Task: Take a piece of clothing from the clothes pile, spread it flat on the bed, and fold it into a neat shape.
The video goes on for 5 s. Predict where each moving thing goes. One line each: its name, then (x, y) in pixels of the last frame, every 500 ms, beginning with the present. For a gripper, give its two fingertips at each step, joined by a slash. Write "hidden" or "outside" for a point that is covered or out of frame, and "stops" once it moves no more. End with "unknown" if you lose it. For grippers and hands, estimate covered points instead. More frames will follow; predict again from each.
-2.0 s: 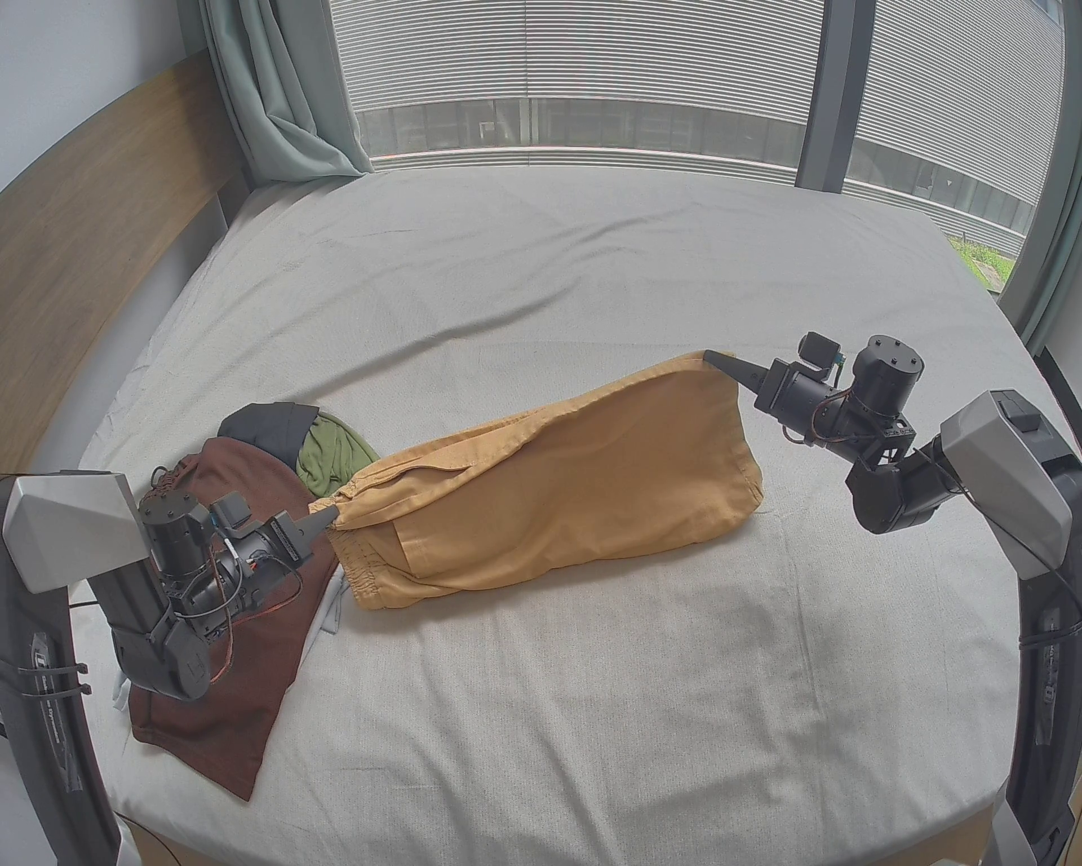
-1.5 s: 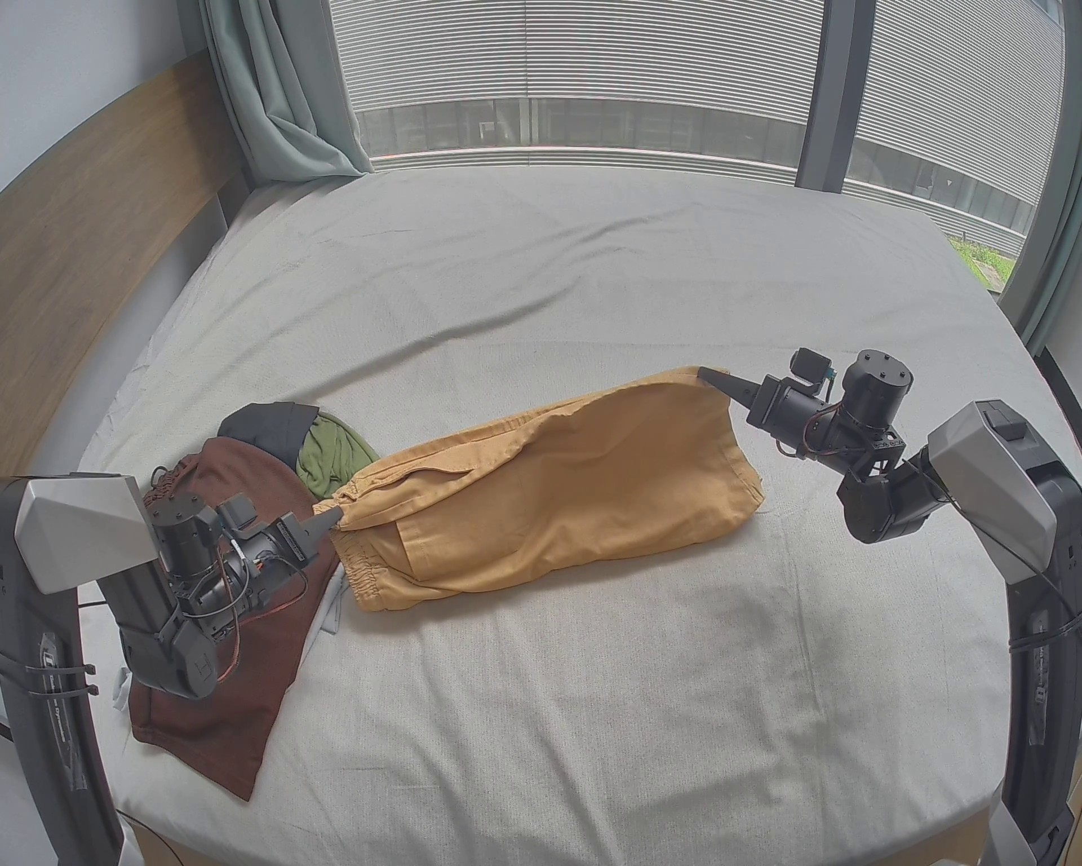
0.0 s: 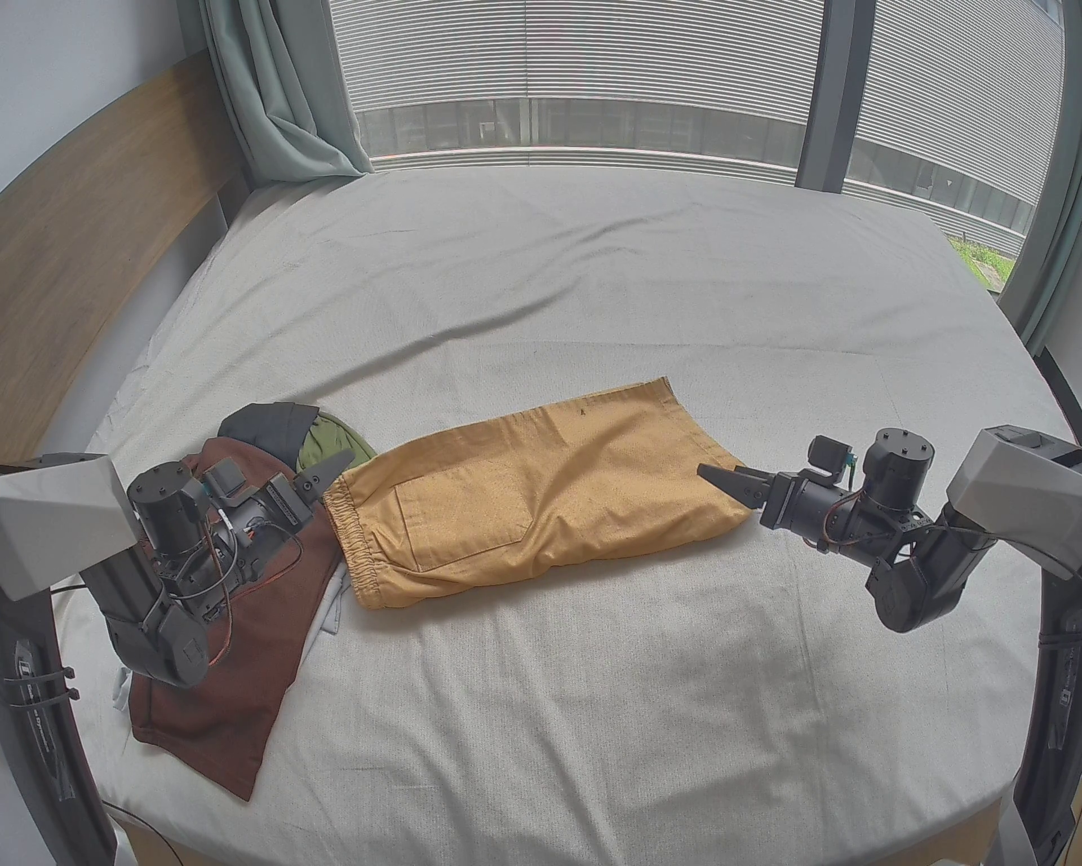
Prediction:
tan shorts: (549, 494) (549, 494) (549, 494) (549, 494) (549, 494) (549, 494) (549, 494) (551, 495) (561, 504) (577, 533) (593, 567)
robot's left gripper: (314, 488)/(351, 457) (331, 499)/(375, 477) (337, 508)/(386, 492) (341, 518)/(390, 504) (339, 517)/(388, 503) (339, 516)/(388, 502) (339, 517)/(388, 502) (341, 519)/(388, 504) (343, 517)/(387, 497) (346, 508)/(387, 483) (353, 516)/(395, 492)
robot's right gripper: (702, 467)/(737, 468) (703, 514)/(741, 514) (689, 536)/(731, 537) (680, 538)/(722, 540) (654, 523)/(693, 535) (604, 521)/(645, 536) (603, 506)/(644, 522) (625, 517)/(628, 519) (639, 516)/(641, 517) (661, 559)/(664, 560) (679, 611)/(682, 612)

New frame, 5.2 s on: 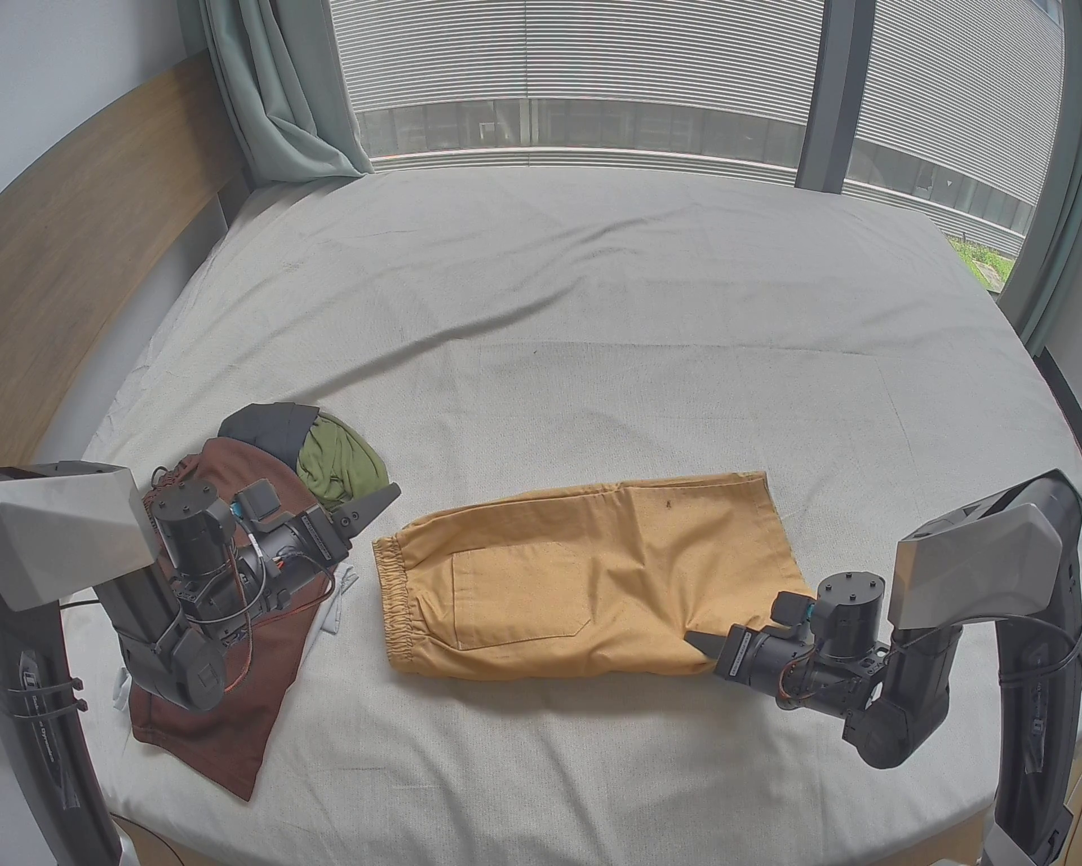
tan shorts: (600, 580) (608, 593) (612, 600) stops
robot's left gripper: (355, 515)/(397, 493) (357, 517)/(402, 502) (361, 524)/(405, 512) (357, 519)/(401, 511) (363, 533)/(404, 531) (353, 527)/(390, 529) (358, 552)/(394, 553) (371, 591)/(408, 586) (388, 630)/(429, 624) (402, 640)/(446, 632) (415, 631)/(459, 616)
robot's right gripper: (688, 634)/(691, 634) (697, 656)/(702, 657) (654, 700)/(709, 704) (636, 705)/(692, 703) (645, 681)/(695, 668) (666, 643)/(710, 626) (679, 617)/(721, 604) (677, 621)/(720, 608) (673, 632)/(717, 619) (668, 640)/(713, 626) (668, 640)/(713, 626)

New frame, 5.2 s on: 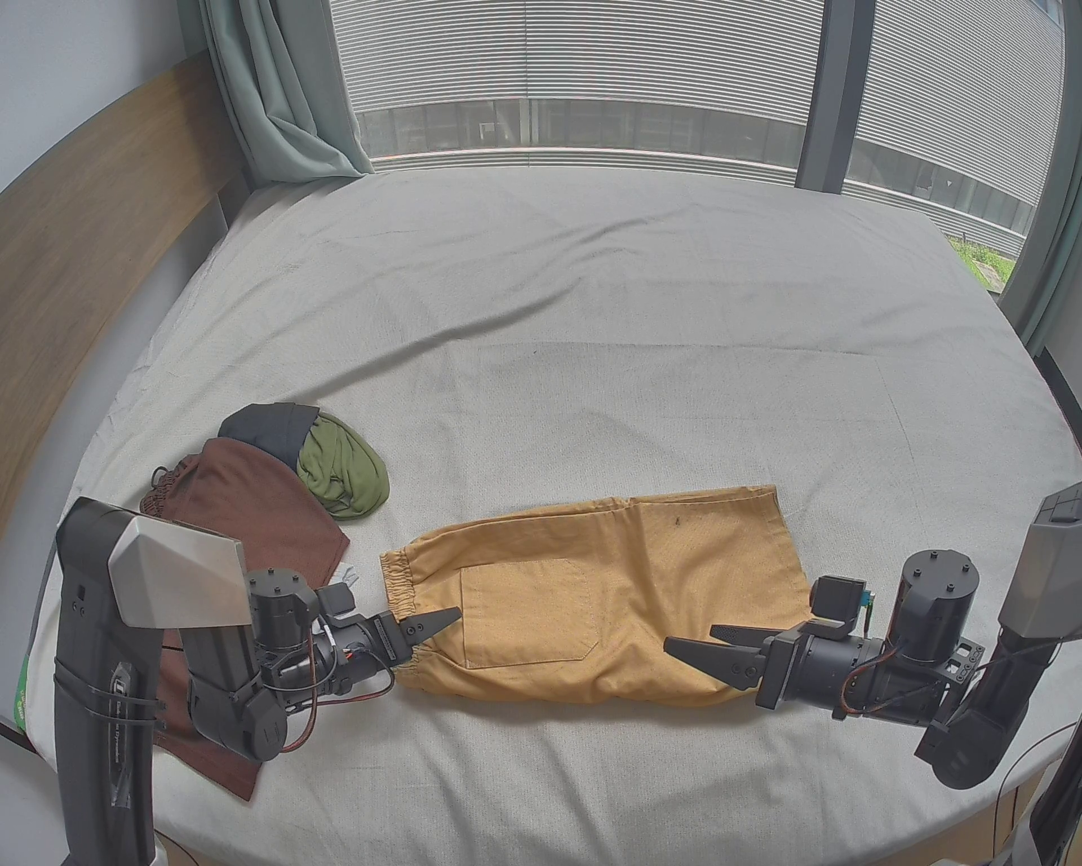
tan shorts: (612, 600) (610, 599) (598, 596) (584, 594) (561, 594) (546, 594) (545, 594) (550, 595) (558, 597) (573, 596) (590, 596)
robot's left gripper: (420, 630)/(459, 615) (435, 612)/(441, 610) (425, 590)/(429, 588) (397, 575)/(401, 572) (368, 562)/(371, 559) (352, 555)/(354, 552) (352, 549)/(355, 546) (374, 549)/(376, 546) (402, 560)/(405, 558) (440, 544)/(443, 543) (493, 547)/(497, 547)

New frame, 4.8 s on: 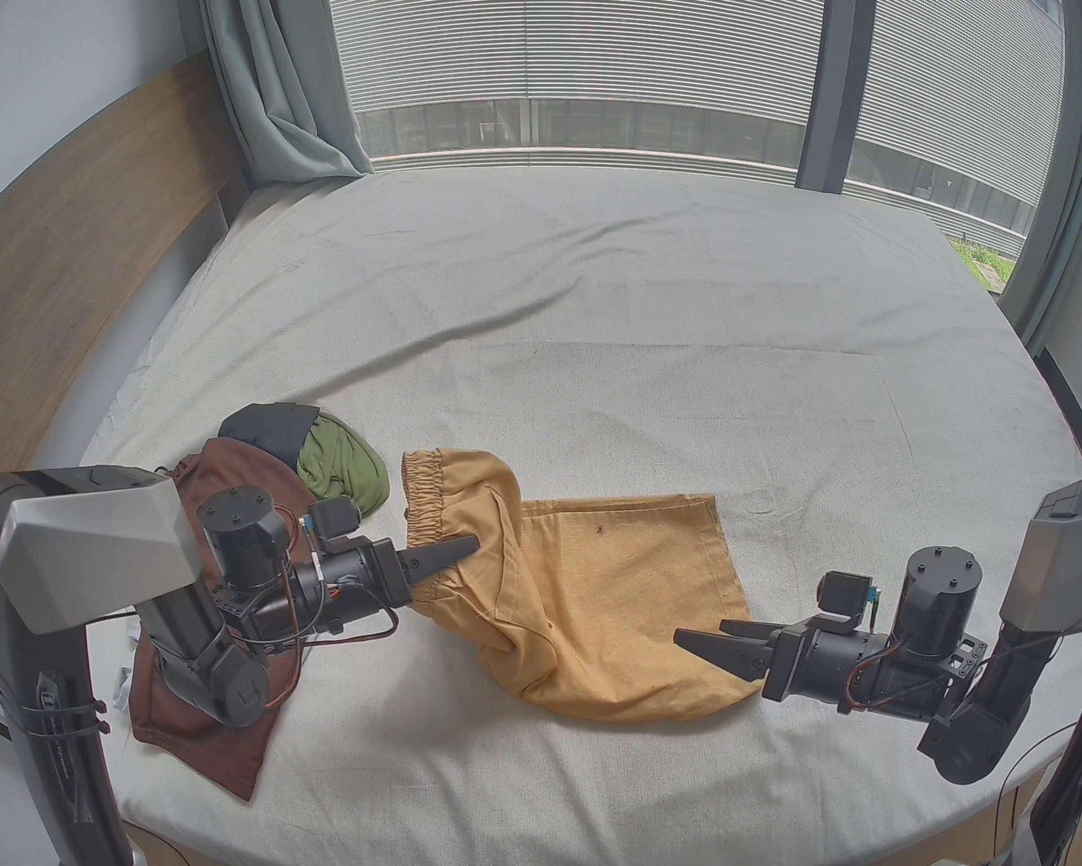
tan shorts: (583, 595) (604, 597) (620, 597) (630, 600) (635, 603) stops
robot's left gripper: (472, 545)/(476, 544) (529, 545)/(534, 544) (571, 542)/(576, 541) (604, 562)/(609, 561) (619, 580)/(624, 578) (599, 578)/(643, 569) (591, 585)/(637, 582) (527, 572)/(575, 572) (420, 552)/(463, 554) (374, 548)/(417, 561) (369, 548)/(411, 561)
robot's right gripper: (678, 632)/(723, 621) (698, 599)/(740, 593) (709, 580)/(750, 577) (711, 572)/(751, 570) (712, 572)/(753, 570) (713, 573)/(753, 571) (711, 577)/(752, 576) (703, 599)/(746, 600) (714, 612)/(758, 616) (714, 644)/(759, 648) (704, 648)/(749, 658)

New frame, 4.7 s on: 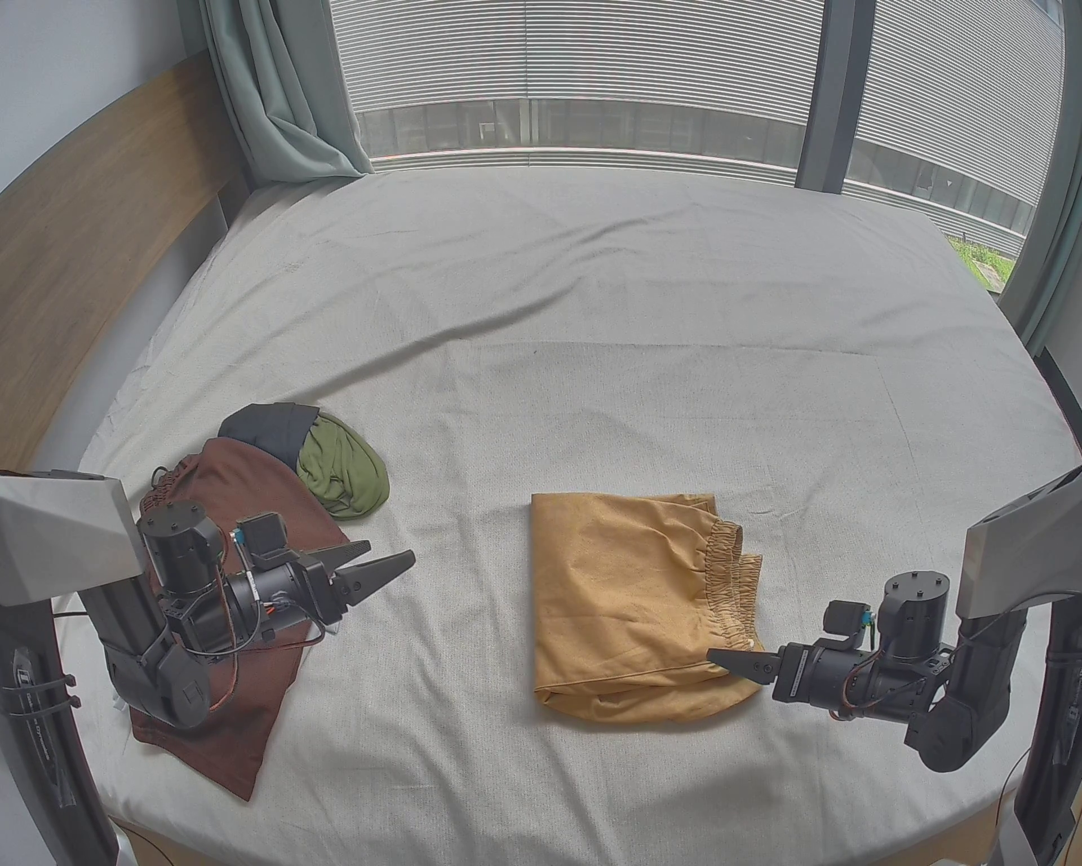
robot's left gripper: (369, 546)/(411, 559) (370, 550)/(412, 563) (370, 554)/(413, 567) (371, 555)/(414, 568) (374, 559)/(417, 573) (376, 563)/(419, 579) (376, 565)/(419, 580) (377, 564)/(420, 580) (375, 560)/(419, 579) (374, 557)/(418, 576) (371, 550)/(415, 569)
robot's right gripper: (710, 651)/(756, 655) (704, 643)/(748, 655) (707, 646)/(751, 658) (707, 637)/(738, 646) (722, 648)/(769, 655) (738, 641)/(784, 647) (706, 650)/(751, 661) (686, 624)/(729, 642) (702, 633)/(712, 638) (695, 614)/(705, 619) (692, 587)/(701, 592)

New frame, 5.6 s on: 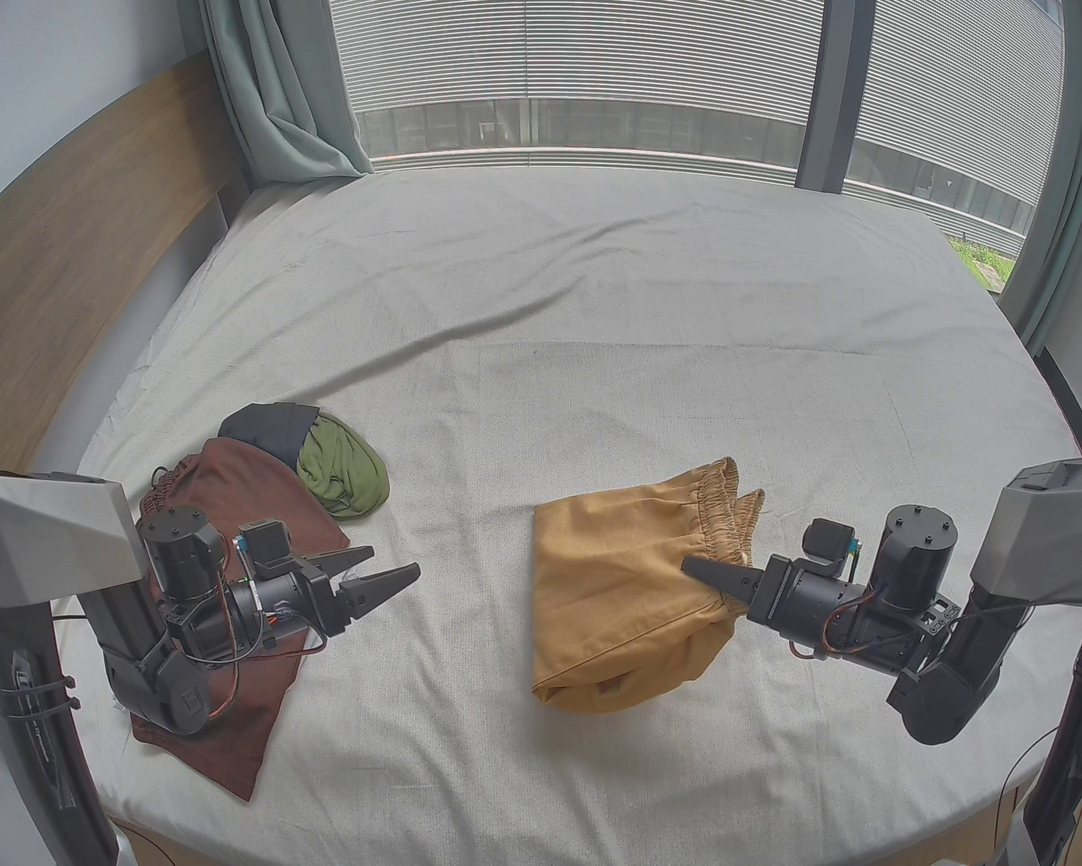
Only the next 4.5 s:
tan shorts: (636, 587) (644, 553) (619, 502) (600, 463) (582, 428) (575, 433) (566, 435) (580, 480) (592, 491) (599, 496)
robot's right gripper: (686, 559)/(694, 564) (686, 505)/(693, 510) (664, 448)/(670, 453) (640, 406)/(646, 412) (619, 368)/(625, 376) (607, 376)/(613, 383) (597, 380)/(604, 387) (629, 445)/(636, 451) (627, 474)/(655, 491) (642, 548)/(678, 559)

